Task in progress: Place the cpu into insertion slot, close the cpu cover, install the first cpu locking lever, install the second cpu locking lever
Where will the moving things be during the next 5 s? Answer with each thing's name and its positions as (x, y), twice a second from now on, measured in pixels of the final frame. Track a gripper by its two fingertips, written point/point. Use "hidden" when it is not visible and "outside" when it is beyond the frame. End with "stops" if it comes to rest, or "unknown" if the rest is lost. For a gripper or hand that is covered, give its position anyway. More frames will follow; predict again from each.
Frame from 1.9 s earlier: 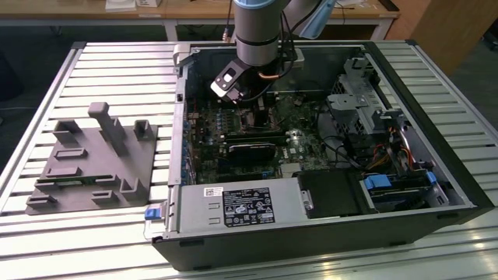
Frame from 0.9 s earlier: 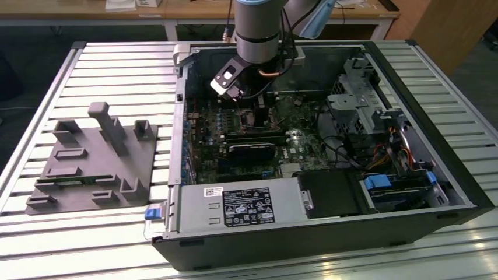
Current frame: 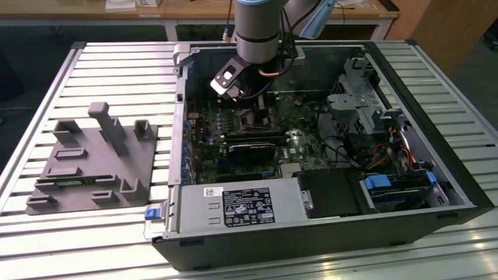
gripper: (259, 127)/(257, 117) (258, 125)/(257, 120) (258, 122)/(258, 122) (258, 122)/(258, 122) (258, 123)/(258, 123) (258, 123)/(258, 123) (258, 123)/(258, 123) (258, 122)/(258, 122) (258, 118)/(258, 118) (259, 114)/(259, 114) (259, 109)/(259, 109)

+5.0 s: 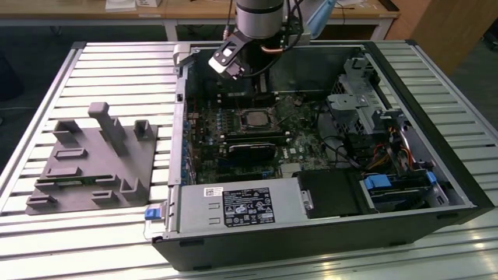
gripper: (259, 109)/(259, 109) (260, 107)/(260, 107) (260, 107)/(260, 107) (260, 107)/(260, 107) (260, 106)/(260, 106) (260, 106)/(260, 106) (262, 106)/(262, 105) (264, 106)/(264, 105) (266, 105)/(266, 105) (269, 105)/(269, 105) (272, 105)/(272, 105)

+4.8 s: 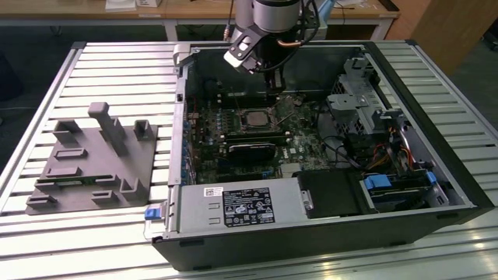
gripper: (271, 105)/(271, 105) (273, 105)/(273, 105) (275, 105)/(275, 105) (277, 105)/(277, 105) (279, 105)/(278, 104) (280, 104)/(280, 104) (282, 104)/(282, 104) (285, 104)/(284, 104) (288, 104)/(288, 104) (291, 104)/(291, 103) (295, 103)/(295, 103)

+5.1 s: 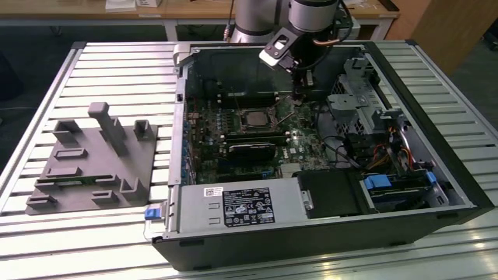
gripper: (296, 103)/(296, 103) (299, 103)/(299, 103) (300, 104)/(300, 104) (300, 106)/(300, 106) (299, 109)/(299, 108) (299, 111)/(299, 110) (299, 111)/(299, 111) (298, 111)/(298, 111) (295, 112)/(295, 112) (291, 112)/(291, 112) (287, 112)/(287, 112)

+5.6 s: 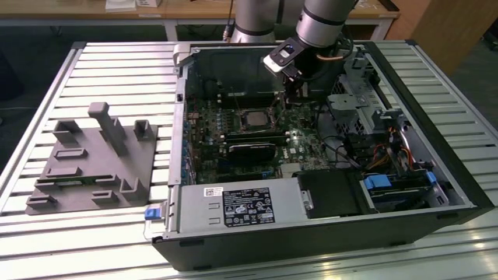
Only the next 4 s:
metal CPU socket cover: (278, 107) (277, 107) (275, 107) (270, 109) (260, 117) stops
gripper: (285, 112)/(285, 112) (284, 112)/(284, 112) (282, 112)/(282, 112) (277, 113)/(277, 113) (271, 113)/(271, 113) (267, 114)/(267, 113) stops

